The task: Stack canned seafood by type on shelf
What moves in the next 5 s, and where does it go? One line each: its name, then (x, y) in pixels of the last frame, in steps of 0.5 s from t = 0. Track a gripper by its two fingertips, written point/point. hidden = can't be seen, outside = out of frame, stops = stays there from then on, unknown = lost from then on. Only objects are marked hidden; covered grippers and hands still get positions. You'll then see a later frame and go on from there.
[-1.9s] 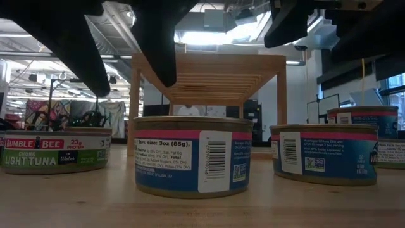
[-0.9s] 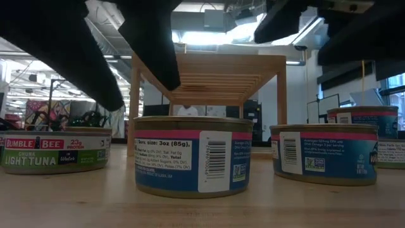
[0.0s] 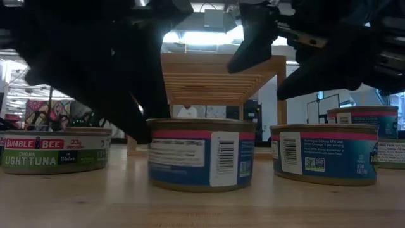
blue can with pink stripe: (201, 155) (197, 152) (193, 149) (201, 133) (207, 122) (211, 93) (214, 82) (217, 72) (220, 69) (223, 66) (225, 63)
robot's left gripper: (160, 130)/(144, 141) (162, 133)/(161, 134) (171, 125)/(171, 125) (189, 106)/(189, 106) (199, 94)/(199, 94) (204, 59)/(204, 59) (206, 50)/(206, 50) (212, 35)/(212, 35) (217, 32)/(217, 32) (222, 28)/(222, 28) (226, 25)/(226, 25)
robot's right gripper: (271, 89)/(226, 66) (272, 120)/(224, 90) (269, 107)/(227, 75) (267, 104)/(226, 73) (265, 84)/(231, 56) (264, 80)/(234, 51) (262, 78)/(234, 50) (256, 77)/(232, 49) (251, 71)/(230, 44) (249, 71)/(229, 43) (248, 67)/(234, 49)

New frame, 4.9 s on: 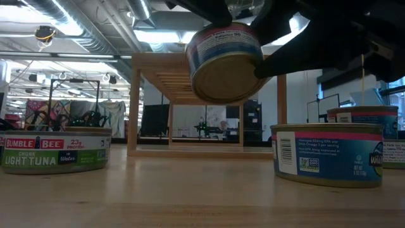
blue can with pink stripe: (226, 63) (223, 60) (221, 56) (232, 39) (247, 20) (252, 25) (242, 50) hidden hidden hidden hidden
robot's left gripper: (226, 24)/(226, 24) (225, 25)/(225, 25) outside outside outside outside (220, 5)/(221, 4) (210, 20)/(211, 21) (203, 21)/(203, 21) (203, 20)/(202, 20) (203, 18)/(202, 18)
robot's right gripper: (249, 68)/(232, 48) (247, 67)/(233, 48) (244, 63)/(232, 45) (244, 20)/(232, 3) outside (263, 26)/(258, 16) (245, 57)/(240, 47) (239, 67)/(235, 59) (239, 70)/(233, 60) (237, 71)/(231, 59) (237, 57)/(231, 48)

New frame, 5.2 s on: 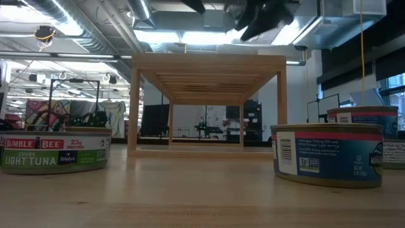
blue can with pink stripe: (327, 155) (327, 155) (327, 155) (327, 155) (327, 155) (327, 155) (327, 155) (326, 154) (317, 150) (309, 145) (309, 139)
robot's left gripper: (204, 12)/(203, 11) outside outside (306, 29)/(306, 26) (317, 83)/(313, 91) (307, 110)/(302, 121) (303, 117)/(297, 129) (296, 127)/(293, 133) (278, 136)/(277, 136) (289, 128)/(289, 128) (307, 105)/(307, 105)
robot's right gripper: (243, 35)/(237, 27) outside/(291, 8) outside/(331, 7) outside/(364, 38) outside/(347, 53) outside/(378, 89) outside outside/(360, 96) (372, 150)/(316, 107) (384, 155)/(318, 111) (370, 148)/(313, 105)

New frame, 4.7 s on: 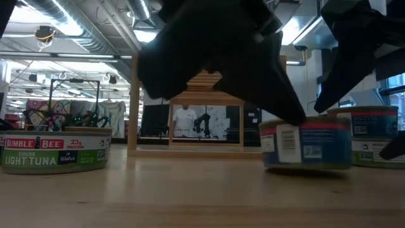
blue can with pink stripe: (306, 143) (312, 136) (314, 131) (309, 131) (303, 130) (294, 124) (293, 127) (281, 70) (269, 13) (254, 5) (249, 17)
robot's left gripper: (297, 119)/(297, 119) (313, 97)/(313, 97) (312, 97)/(312, 97) (311, 97)/(311, 97) (311, 96)/(311, 96) (310, 86)/(310, 86) (306, 84)/(307, 84) outside outside outside outside
robot's right gripper: (374, 151)/(315, 107) (359, 141)/(310, 101) (354, 138)/(312, 103) (348, 155)/(314, 116) (321, 149)/(300, 109) (310, 137)/(299, 112) (312, 139)/(300, 114) (307, 99)/(293, 76) (290, 4)/outside outside (279, 26)/(278, 13)

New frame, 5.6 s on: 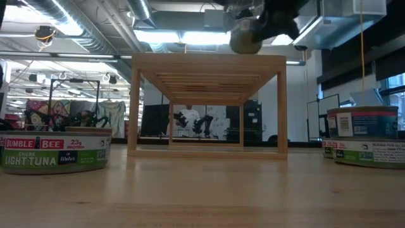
blue can with pink stripe: (246, 37) (235, 44) (233, 46) (232, 48) (233, 50) (233, 53) stops
robot's left gripper: (226, 4)/(226, 4) (228, 12)/(228, 12) (226, 30)/(226, 30) (230, 39)/(230, 39) (234, 43)/(234, 43) (233, 43)/(233, 43) (235, 39)/(235, 39) (237, 27)/(237, 27) (212, 8)/(212, 8) outside outside
robot's right gripper: (253, 38)/(253, 29) (241, 51)/(239, 41) (239, 54)/(237, 45) (238, 53)/(236, 45) (237, 53)/(235, 44) (237, 55)/(234, 42) (238, 55)/(235, 42) (244, 41)/(241, 26) (268, 16)/(259, 7) outside outside/(240, 3)

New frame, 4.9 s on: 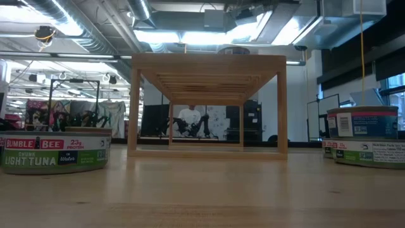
green Bumble Bee tuna can: (55, 153) (55, 153) (55, 153) (55, 153) (56, 152) (61, 151) (65, 151) (68, 151) (77, 150) (106, 145) (130, 141)
robot's left gripper: outside (23, 43)/outside (16, 119)/outside (38, 119)/(15, 125) (37, 119)/(17, 125) (39, 140)/(21, 148) (44, 140)/(28, 148) (42, 142)/(39, 143) (52, 136)/(52, 136) (93, 128)/(93, 128) (124, 119)/(124, 119)
robot's right gripper: outside (226, 19)/(189, 26) (195, 66)/(170, 53) (195, 66)/(170, 53) (195, 67)/(170, 53) (195, 66)/(170, 53) (196, 66)/(171, 53) (204, 76)/(176, 61) (206, 80)/(178, 64) (196, 117)/(172, 83) (197, 130)/(176, 87)

